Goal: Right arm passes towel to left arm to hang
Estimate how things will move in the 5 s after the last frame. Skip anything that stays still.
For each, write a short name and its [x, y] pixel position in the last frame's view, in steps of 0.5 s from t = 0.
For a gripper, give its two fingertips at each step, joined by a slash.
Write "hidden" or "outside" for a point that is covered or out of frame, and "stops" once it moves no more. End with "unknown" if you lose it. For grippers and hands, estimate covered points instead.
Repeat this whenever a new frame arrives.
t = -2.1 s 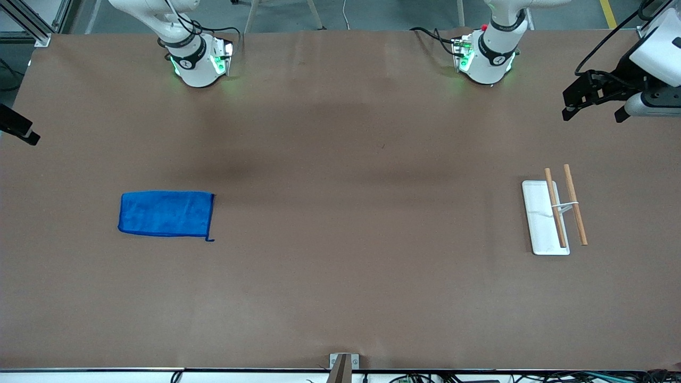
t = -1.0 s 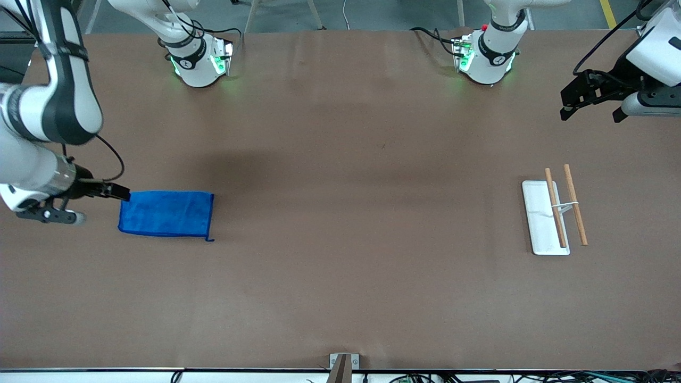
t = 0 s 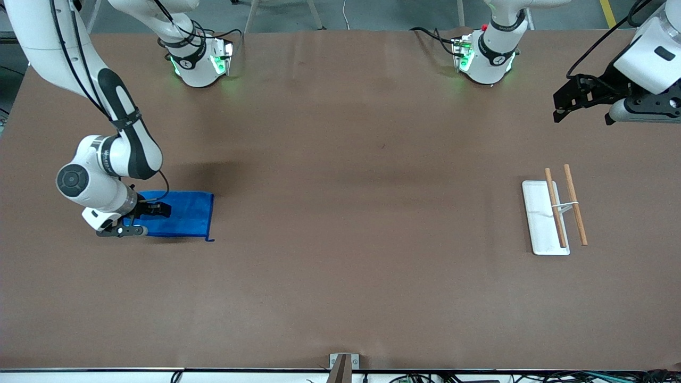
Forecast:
blue towel: [166, 214] [167, 215] [167, 216] [166, 217] [218, 204] [286, 182] [340, 165] [390, 150] [406, 140] [414, 129] [419, 120]
robot's left gripper: [557, 119]/[604, 121] [554, 119]/[601, 121] [553, 119]/[600, 122] [551, 120]/[597, 123] [538, 123]/[584, 127] [534, 127]/[579, 131] [492, 113]/[529, 127] [461, 106]/[479, 128] [452, 117]/[455, 136] [459, 130]/[449, 145] [460, 123]/[438, 140]
robot's right gripper: [135, 215]/[163, 214] [143, 213]/[167, 211] [153, 214]/[157, 214] [146, 215]/[148, 215] [201, 202]/[202, 202] [274, 178]/[275, 178] [360, 149]/[360, 150] [386, 147]/[386, 148] [404, 135]/[404, 136] [414, 124]/[414, 125] [421, 113]/[421, 114]

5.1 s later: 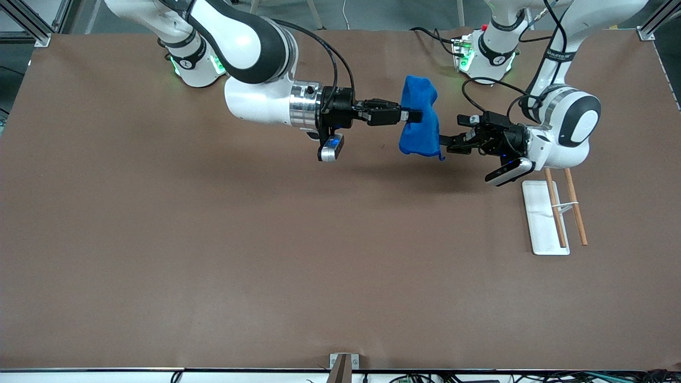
blue towel: [420, 117] [420, 116] [423, 115] [425, 119] [442, 127] [477, 139] [512, 151] [538, 168] [559, 189] [570, 199] [572, 201]
robot's left gripper: [457, 120]/[436, 138] [448, 119]/[426, 137] [441, 121]/[428, 132] [436, 124]/[435, 125] [438, 123]/[437, 124] [454, 120]/[454, 120] [509, 137]/[509, 138] [559, 166]/[559, 166] [575, 190]/[575, 190] [581, 201]/[582, 201] [589, 200]/[590, 200]
robot's right gripper: [422, 112]/[422, 113] [423, 110]/[423, 111] [423, 110]/[423, 111] [423, 110]/[423, 111] [382, 146]/[387, 149] [270, 200]/[285, 201] [178, 222]/[208, 226] [81, 225]/[120, 229] [20, 160]/[63, 168] outside/[38, 129] outside/[40, 134]

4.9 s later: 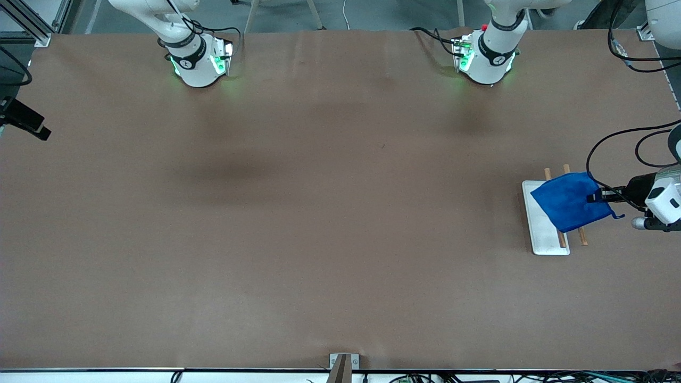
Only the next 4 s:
robot's left gripper: [588, 200]/[589, 200] [590, 199]/[592, 199] [587, 203]/[606, 205] [620, 215]/[653, 219] [601, 206]/[644, 211] [572, 145]/[617, 151] [580, 128]/[631, 133] [563, 122]/[611, 124] [561, 120]/[608, 123]
robot's right gripper: outside/[42, 134] outside/[23, 133] stops

